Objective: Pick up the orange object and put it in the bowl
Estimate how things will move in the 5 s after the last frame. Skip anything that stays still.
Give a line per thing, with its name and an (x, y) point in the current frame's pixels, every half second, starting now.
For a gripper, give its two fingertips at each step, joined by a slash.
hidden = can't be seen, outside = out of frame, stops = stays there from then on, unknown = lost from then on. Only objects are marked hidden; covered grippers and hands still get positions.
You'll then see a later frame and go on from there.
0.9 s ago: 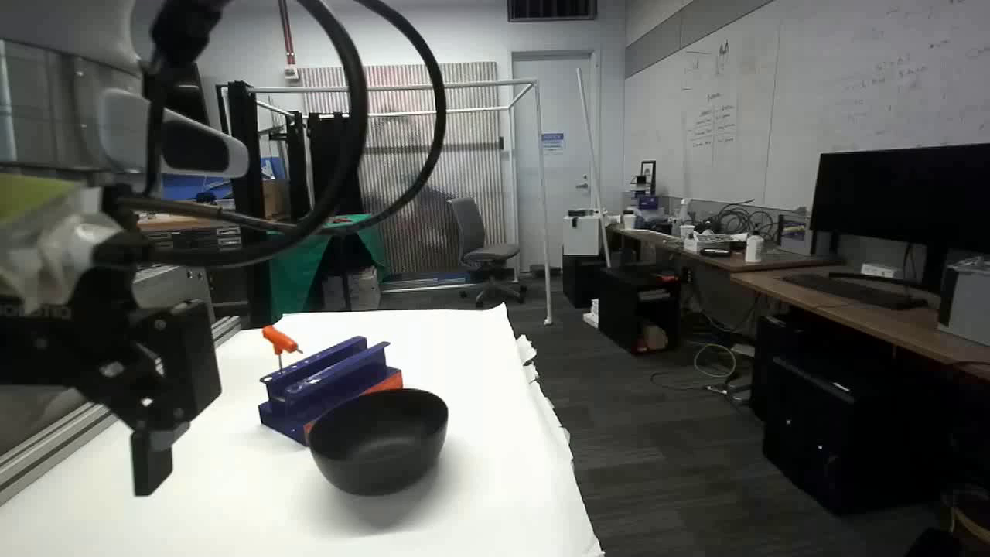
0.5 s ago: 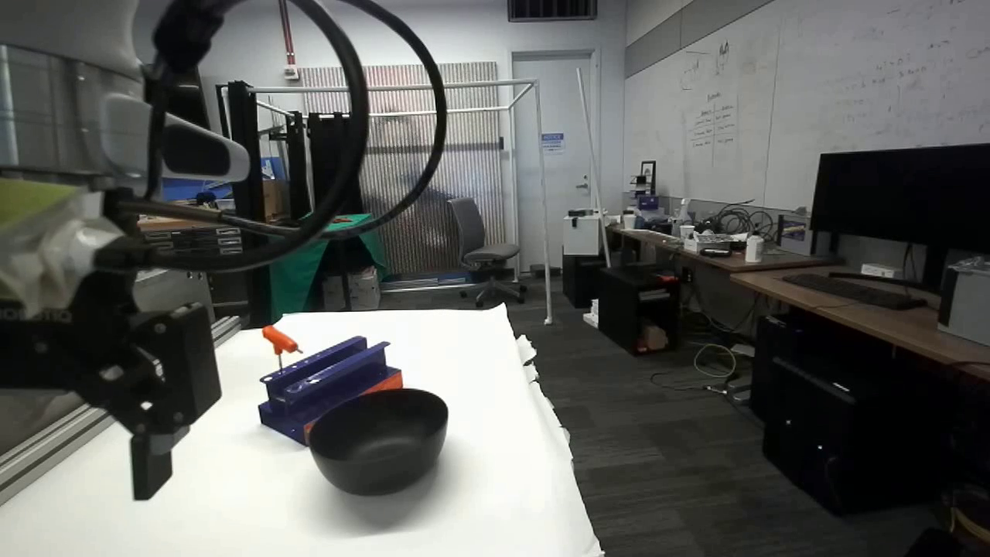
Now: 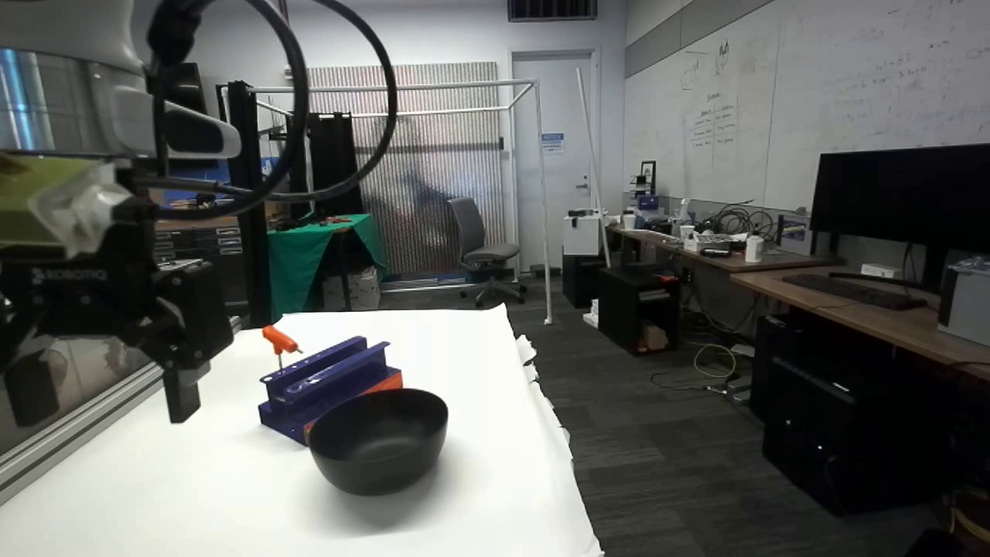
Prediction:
orange T-handle hex key: (282, 360) (282, 360) (282, 360) (282, 360) (282, 360) (281, 355) (280, 326) (279, 297) (312, 319) (347, 383) (352, 445)
gripper: (182, 415)/(46, 420) (239, 345)/(146, 362) (275, 310)/(204, 330) (289, 307)/(223, 324) (307, 320)/(245, 336) (308, 336)/(264, 347) (282, 345)/(267, 348) (272, 283)/(256, 286) (315, 286)/(299, 292) (351, 370)/(335, 379) (340, 414)/(319, 427)

